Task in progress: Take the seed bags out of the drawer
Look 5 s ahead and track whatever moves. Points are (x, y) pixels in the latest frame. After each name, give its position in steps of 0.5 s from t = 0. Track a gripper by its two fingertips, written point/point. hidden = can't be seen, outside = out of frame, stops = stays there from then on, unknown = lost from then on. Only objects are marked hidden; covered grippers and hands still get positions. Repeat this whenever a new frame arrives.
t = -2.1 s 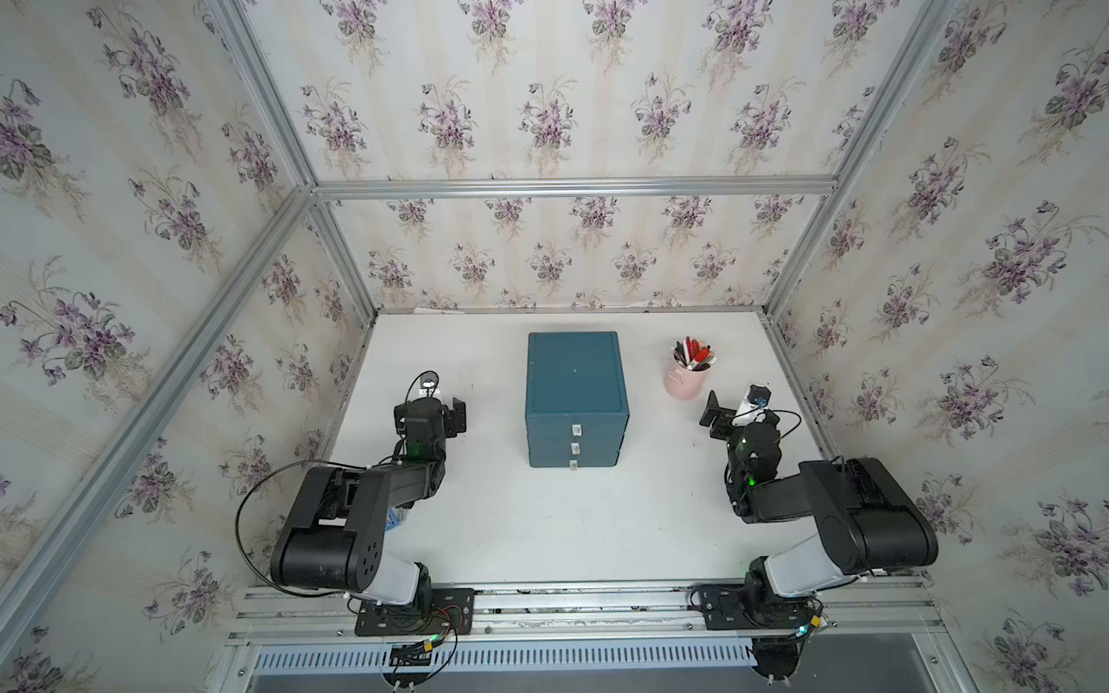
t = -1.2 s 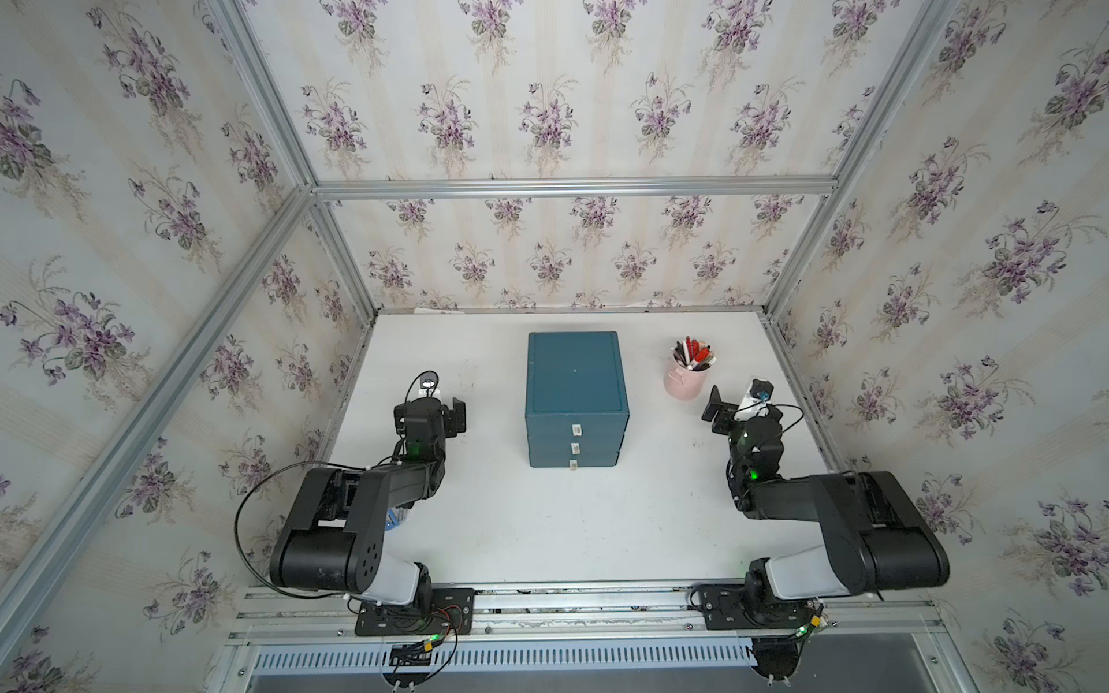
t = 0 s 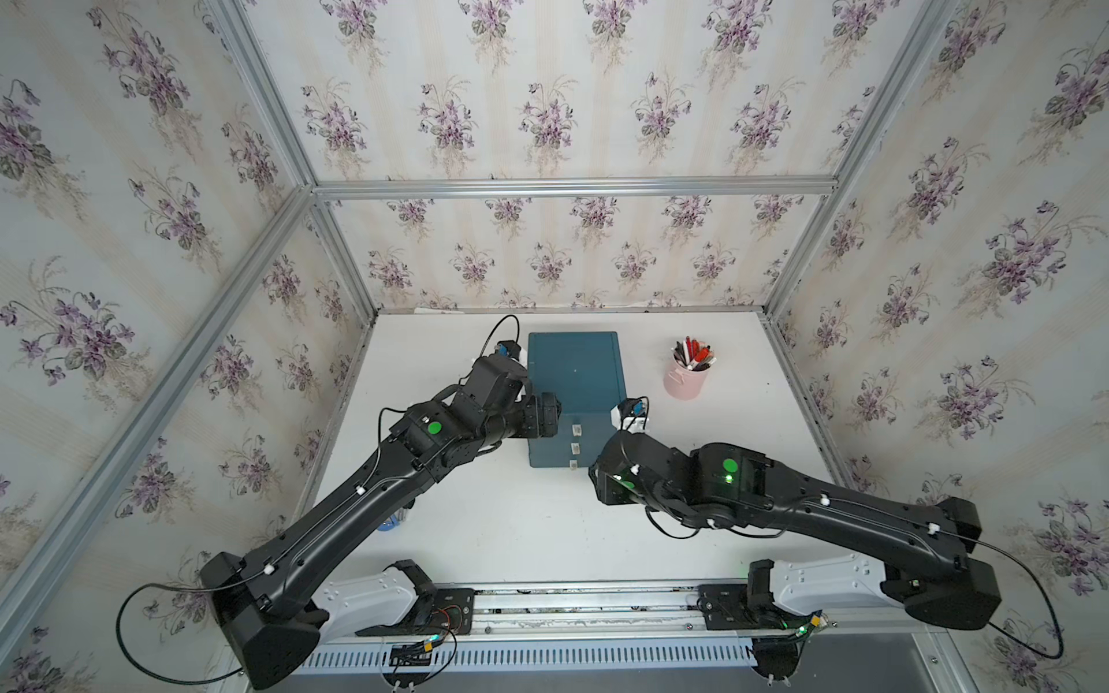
teal drawer: (575, 388) (576, 387) (577, 387) (577, 386) (580, 428) (586, 457) stops
pink flower seed bag: hidden hidden hidden hidden (584, 421) (587, 449) (588, 448) (590, 447) (590, 449) (568, 452) (567, 453)
robot's left gripper: (519, 407)/(561, 405) (520, 412)/(554, 407) (526, 410)/(555, 405) (529, 405)/(551, 399) (528, 399)/(544, 393) (527, 398)/(543, 392) (523, 399)/(541, 393) (516, 410)/(538, 405) stops
robot's right gripper: (590, 470)/(613, 468) (564, 437)/(580, 438) (576, 427)/(585, 428) (583, 427)/(584, 428) (590, 473)/(591, 473) (594, 507)/(595, 507) (575, 484)/(616, 471) (588, 431)/(625, 430) (577, 441)/(613, 441) (558, 437)/(594, 437) (568, 439)/(598, 439)

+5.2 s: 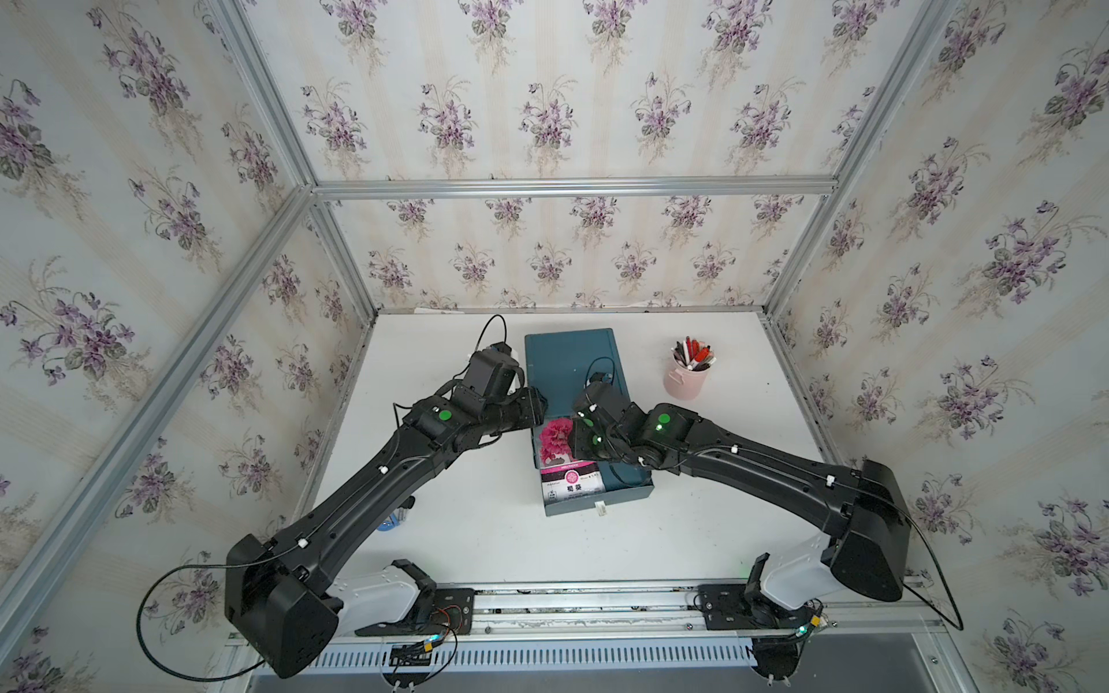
teal drawer: (589, 461) (588, 461) (583, 466) (581, 469) (580, 470) (580, 470) (580, 470) (580, 470) (580, 470) (580, 444) (579, 412)
pink flower seed bag: (567, 454) (565, 454) (561, 458) (561, 451) (586, 433) (641, 448) (700, 472) (712, 476) stops
robot's right gripper: (568, 441)/(584, 442) (571, 439)/(573, 439) (569, 437)/(571, 437) (576, 432)/(578, 432) (589, 425)/(591, 425) (719, 388)/(721, 389) (712, 426)/(748, 449) (625, 486)/(673, 474) (616, 555)/(665, 527) (615, 496)/(654, 486) (608, 442)/(635, 439)

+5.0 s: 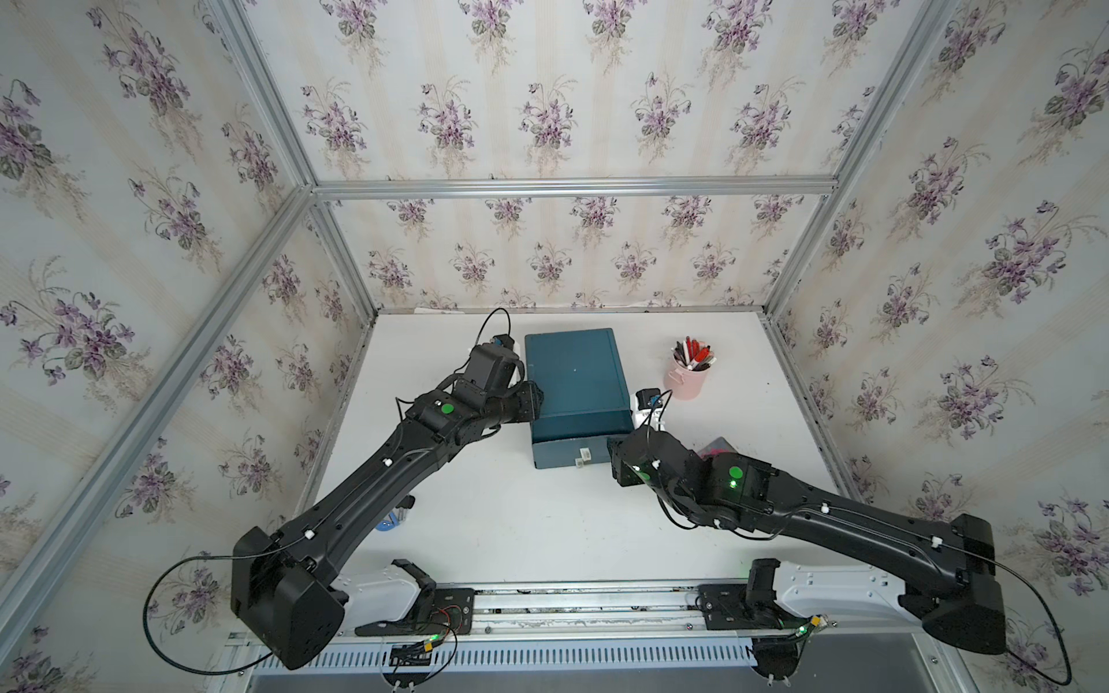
teal drawer: (579, 412) (576, 394) (575, 386) (575, 386) (574, 386) (570, 384) stops
teal drawer: (575, 405) (575, 404) (575, 404) (575, 404) (574, 404) (570, 403) (564, 400) (563, 408) (565, 425) (568, 442) (569, 453)
robot's right gripper: (608, 442)/(635, 439) (598, 421)/(626, 417) (600, 434)/(637, 431) (583, 462)/(601, 464) (583, 452)/(595, 457) (576, 444)/(587, 450) (569, 439)/(578, 444) (567, 441)/(574, 445) (571, 447)/(571, 448) (572, 487)/(572, 487) (576, 506)/(577, 506)

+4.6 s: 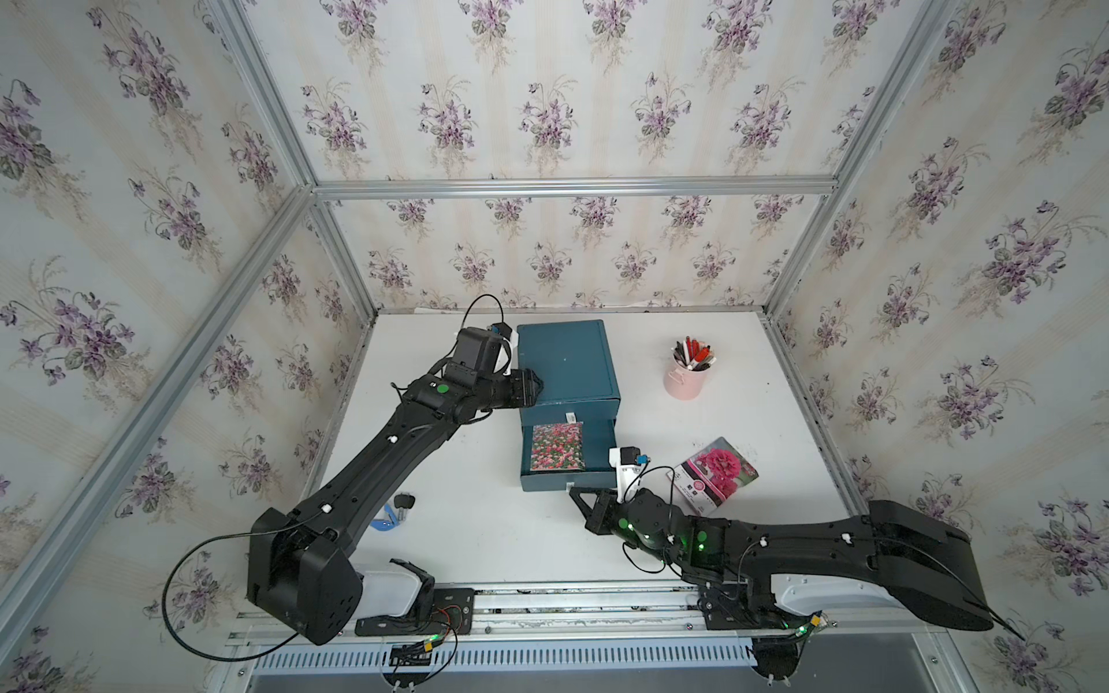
mixed flower seed bag: (556, 444) (558, 453) (558, 456) (558, 456) (557, 451) (554, 447) (561, 445) (577, 445) (654, 457) (694, 463) (681, 464)
robot's left gripper: (521, 389)/(542, 387) (519, 387)/(541, 386) (506, 397)/(533, 394) (502, 410)/(531, 406) (505, 413)/(534, 409) (506, 419)/(534, 415) (503, 420)/(531, 416) (500, 420)/(529, 416) (500, 414)/(529, 409) (494, 419)/(523, 414) (491, 423)/(523, 417)
robot's right gripper: (571, 492)/(572, 492) (572, 509)/(578, 508) (572, 461)/(608, 459) (557, 462)/(590, 458) (554, 452)/(585, 452) (561, 449)/(563, 449) (568, 441)/(569, 441) (587, 444)/(588, 445) (693, 439)/(694, 440) (706, 463)/(707, 464) (684, 442)/(722, 463)

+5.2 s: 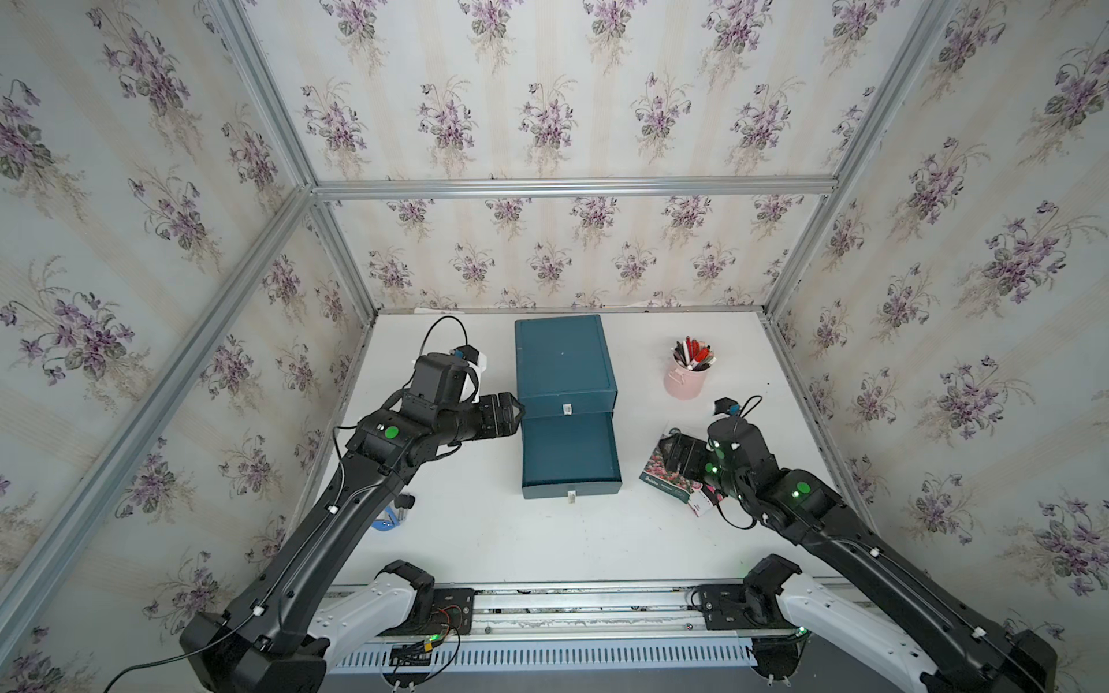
teal drawer: (570, 450) (570, 450) (570, 450) (572, 440) (566, 402) (563, 386) stops
teal drawer: (565, 409) (565, 409) (565, 409) (565, 409) (564, 408) (563, 405) (563, 405) (563, 405) (563, 405) (563, 415) (563, 440)
robot's left gripper: (492, 414)/(525, 407) (493, 376)/(530, 368) (501, 362)/(540, 355) (509, 379)/(537, 374) (516, 377)/(536, 376) (516, 376)/(536, 376) (507, 374)/(534, 368) stops
robot's right gripper: (661, 443)/(697, 454) (595, 540)/(634, 520) (572, 544)/(610, 522) (551, 494)/(587, 480) (552, 439)/(576, 434) (545, 424)/(572, 418) (595, 465)/(614, 467) (573, 453)/(582, 460) (567, 438)/(572, 445) (566, 442)/(567, 443) (566, 478)/(567, 479)

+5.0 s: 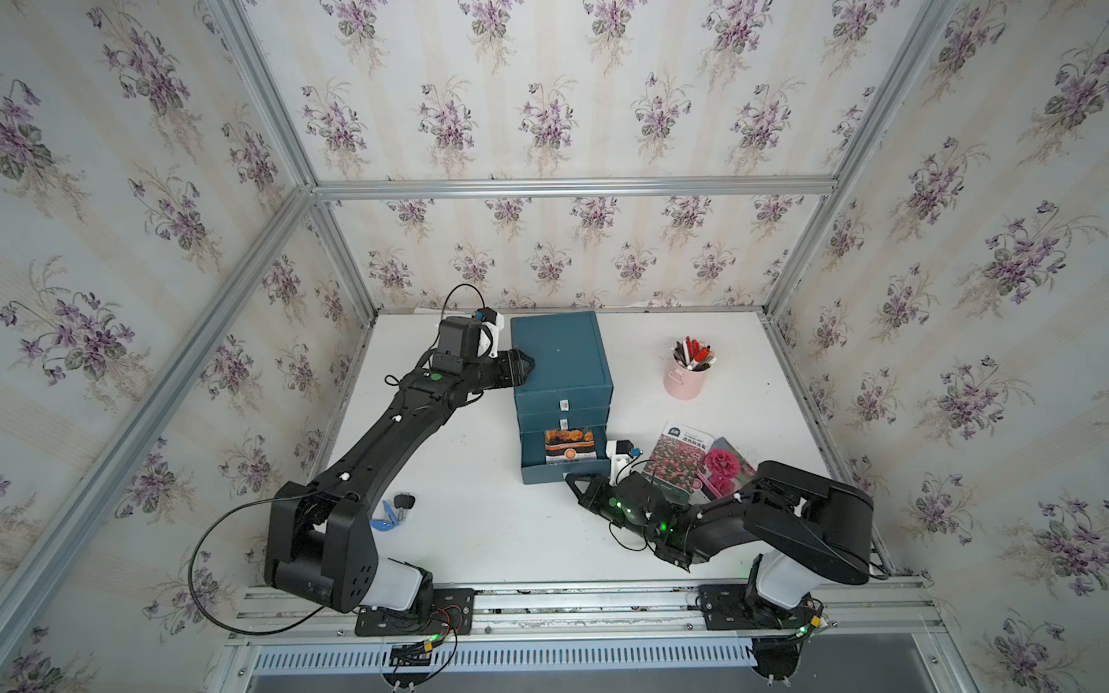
teal drawer: (563, 440) (566, 466) (565, 467) (565, 468) (566, 468) (567, 470) (568, 470) (567, 470) stops
orange flower seed bag: (568, 431) (571, 458) (571, 460) (570, 461) (571, 462) (572, 463) (573, 463) (568, 463) (549, 464) stops
robot's left gripper: (513, 368)/(533, 364) (513, 369)/(533, 365) (509, 373)/(531, 368) (496, 383)/(525, 376) (485, 457)/(512, 447) (511, 485)/(532, 473) (509, 491)/(528, 480) stops
robot's right gripper: (566, 478)/(567, 479) (573, 509)/(575, 509) (559, 509)/(590, 505) (568, 463)/(601, 460) (560, 465)/(594, 463) (563, 466)/(596, 466) (564, 467)/(597, 467) (566, 463)/(599, 464) (564, 473)/(574, 474) (556, 465)/(587, 466) (563, 467)/(564, 467)

